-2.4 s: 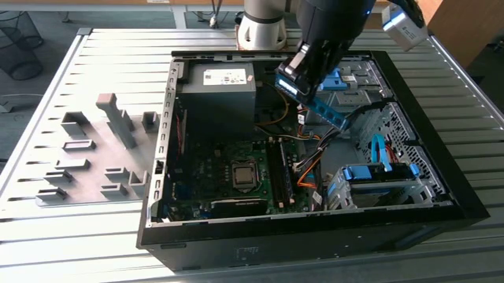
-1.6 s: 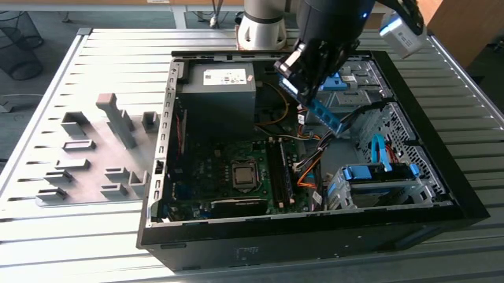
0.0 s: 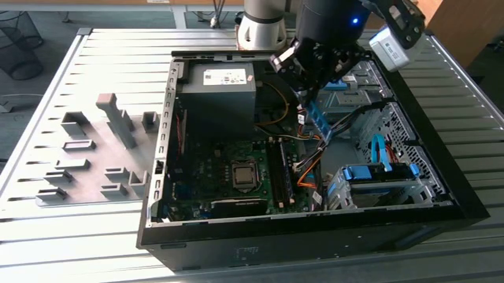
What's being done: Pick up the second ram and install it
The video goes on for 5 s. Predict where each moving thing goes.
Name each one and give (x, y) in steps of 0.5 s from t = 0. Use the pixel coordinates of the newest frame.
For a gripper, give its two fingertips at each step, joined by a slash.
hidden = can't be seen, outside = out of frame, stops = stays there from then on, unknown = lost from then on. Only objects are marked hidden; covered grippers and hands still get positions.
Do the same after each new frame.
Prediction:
blue RAM stick: (309, 104) (308, 104) (308, 105) (307, 106) (306, 108) (306, 110) (305, 112) (305, 116) (304, 120) (303, 123) (303, 125)
gripper: (306, 109)/(304, 109) (306, 109)/(304, 110) (306, 110)/(304, 111) (307, 111)/(304, 111) (307, 111)/(304, 111) (306, 113)/(304, 114) (305, 117)/(302, 117) (304, 121)/(301, 121) (303, 124)/(301, 124) (302, 127)/(300, 127) (302, 129)/(299, 129)

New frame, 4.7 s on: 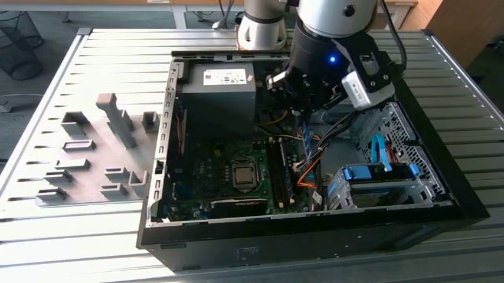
blue RAM stick: (303, 124) (303, 126) (302, 128) (302, 129) (302, 129) (301, 130) (301, 131) stops

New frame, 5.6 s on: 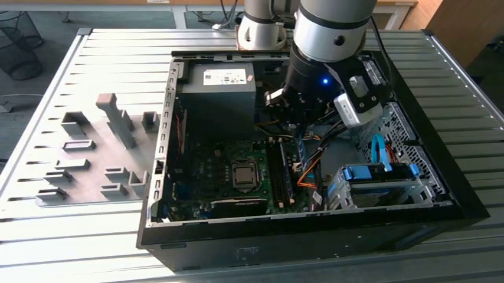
blue RAM stick: (298, 136) (297, 138) (296, 140) (295, 143) (294, 145) (293, 146) (287, 148) (282, 150) (282, 155) stops
gripper: (298, 139)/(296, 139) (297, 141)/(295, 141) (297, 143)/(295, 143) (295, 145)/(293, 145) (294, 147)/(292, 147) (294, 148)/(292, 148) (286, 149)/(284, 149) (282, 152)/(280, 152) (281, 157)/(279, 157) stops

